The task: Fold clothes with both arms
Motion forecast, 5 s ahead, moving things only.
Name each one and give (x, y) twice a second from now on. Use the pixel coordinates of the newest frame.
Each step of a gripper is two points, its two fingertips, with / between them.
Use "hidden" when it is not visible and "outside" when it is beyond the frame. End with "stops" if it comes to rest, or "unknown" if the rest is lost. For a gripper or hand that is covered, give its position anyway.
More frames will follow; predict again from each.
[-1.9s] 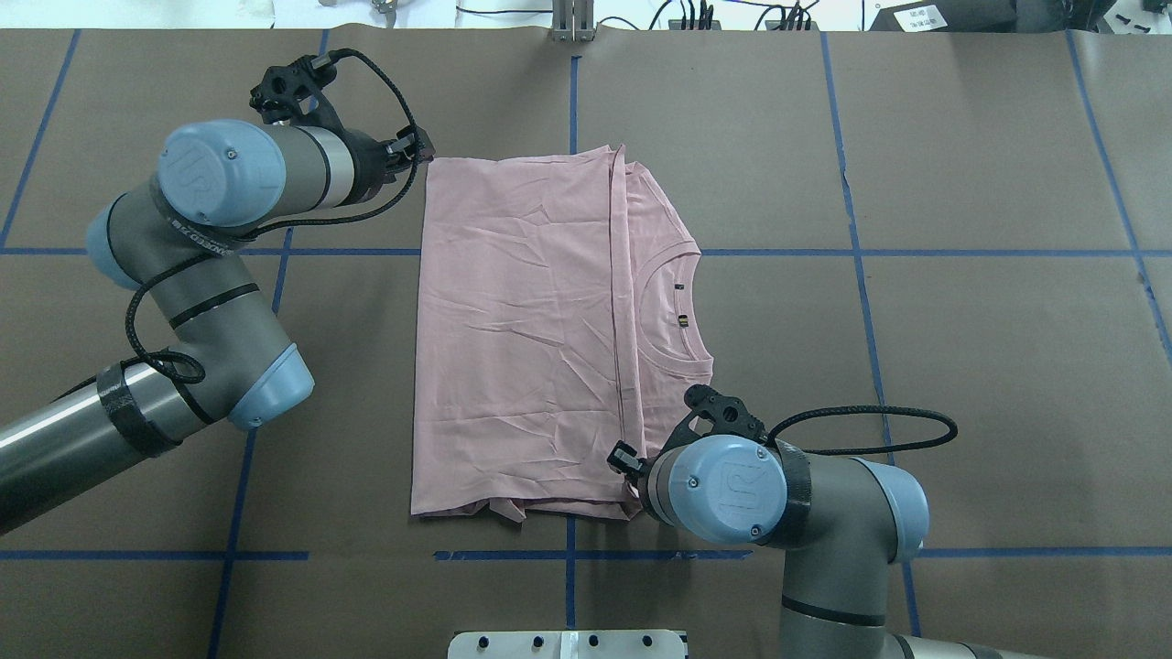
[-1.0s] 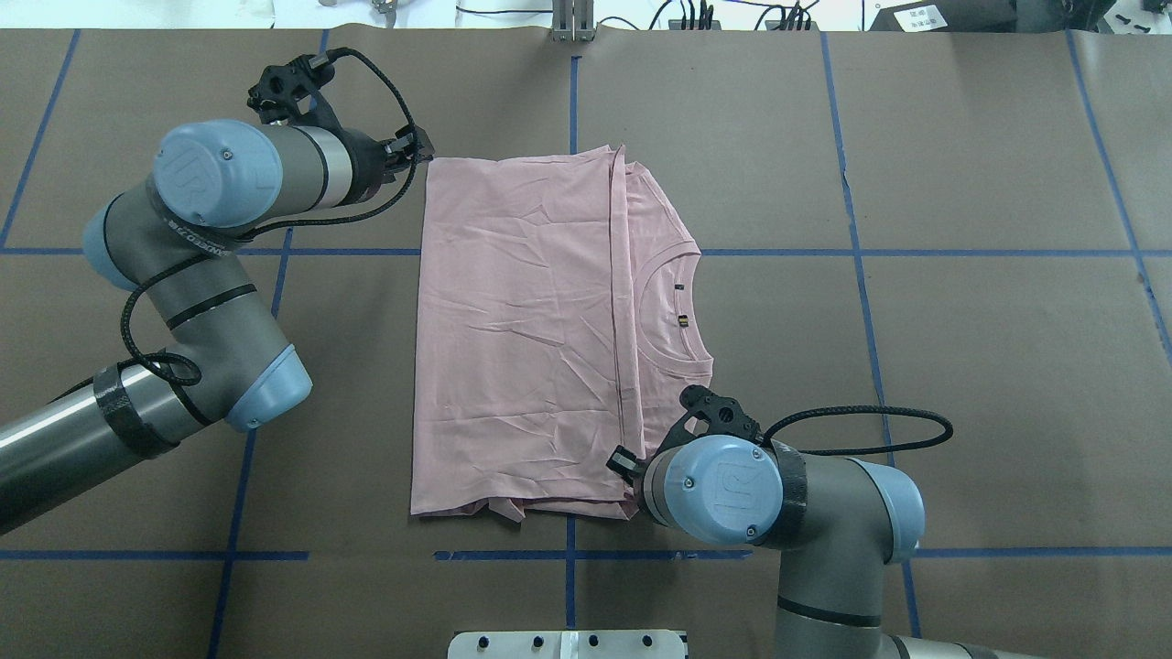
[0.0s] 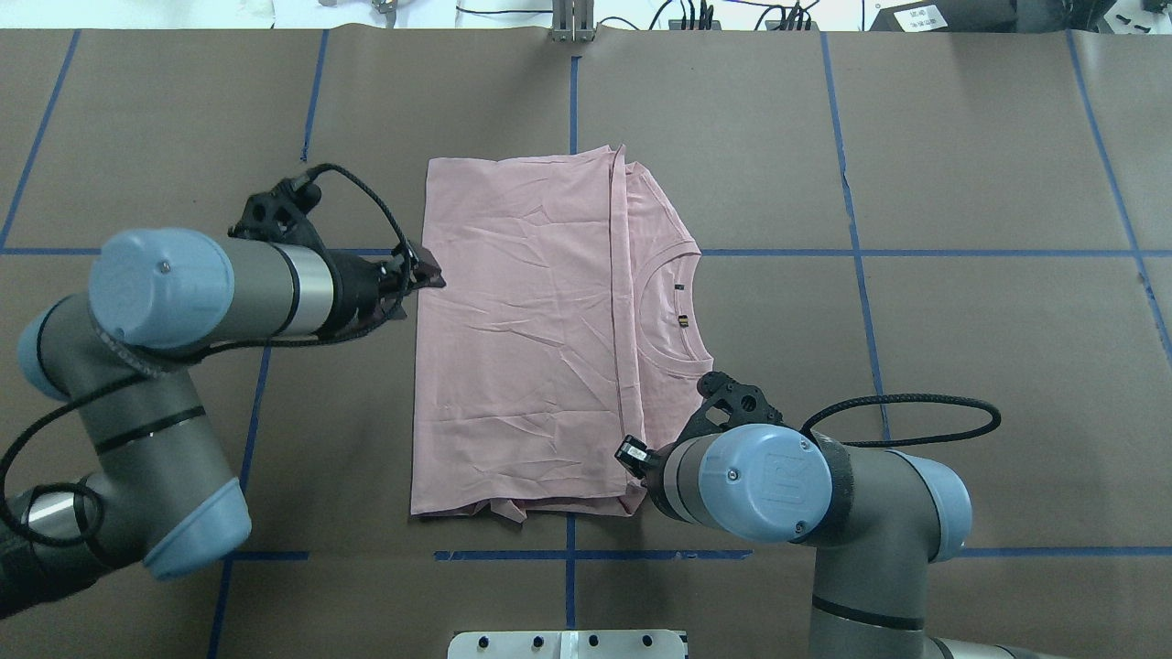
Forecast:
pink t-shirt: (551, 333) (551, 333) (551, 333) (551, 333) (551, 333) (558, 351) (570, 382) (572, 352) (579, 314) (570, 304) (566, 298)
robot's left gripper: (404, 309)/(440, 281) (415, 450)/(453, 423) (409, 484)/(446, 457) (402, 502)/(439, 475) (410, 514)/(439, 494) (428, 507)/(429, 507) (428, 515)/(430, 514) (444, 415)/(445, 414) (460, 305)/(461, 304) (447, 259)/(448, 258) (440, 240)/(441, 239)
robot's right gripper: (649, 479)/(650, 479) (650, 479)/(650, 479) (649, 479)/(650, 479) (648, 479)/(649, 480) (649, 479)/(649, 480) (650, 479)/(651, 480) (674, 516)/(675, 517) (674, 395)/(675, 396) (655, 267)/(655, 267) (646, 219)/(647, 219) (635, 190)/(635, 190)

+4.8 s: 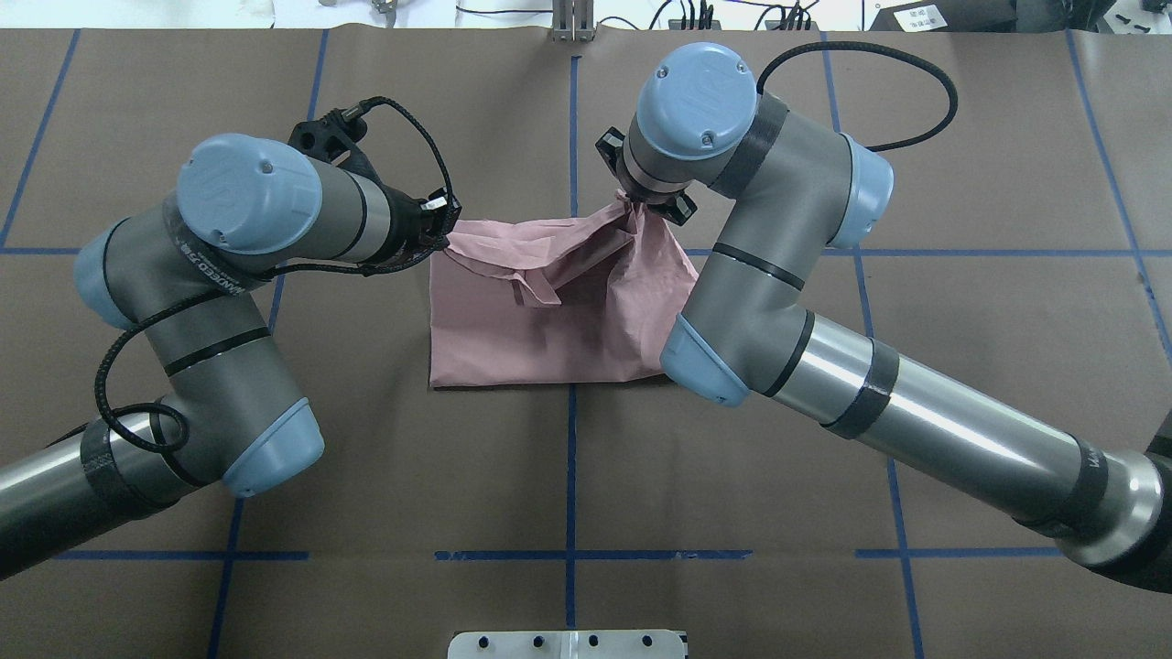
robot's left gripper: (441, 241)/(442, 240) (444, 232)/(445, 231) (393, 162)/(416, 150) (333, 162)/(370, 147) (115, 139)/(156, 139) outside outside outside outside outside outside
robot's right gripper: (635, 194)/(636, 195) (643, 195)/(644, 196) (660, 163)/(685, 182) (721, 132)/(775, 168) (957, 91)/(1018, 117) outside outside outside outside outside outside

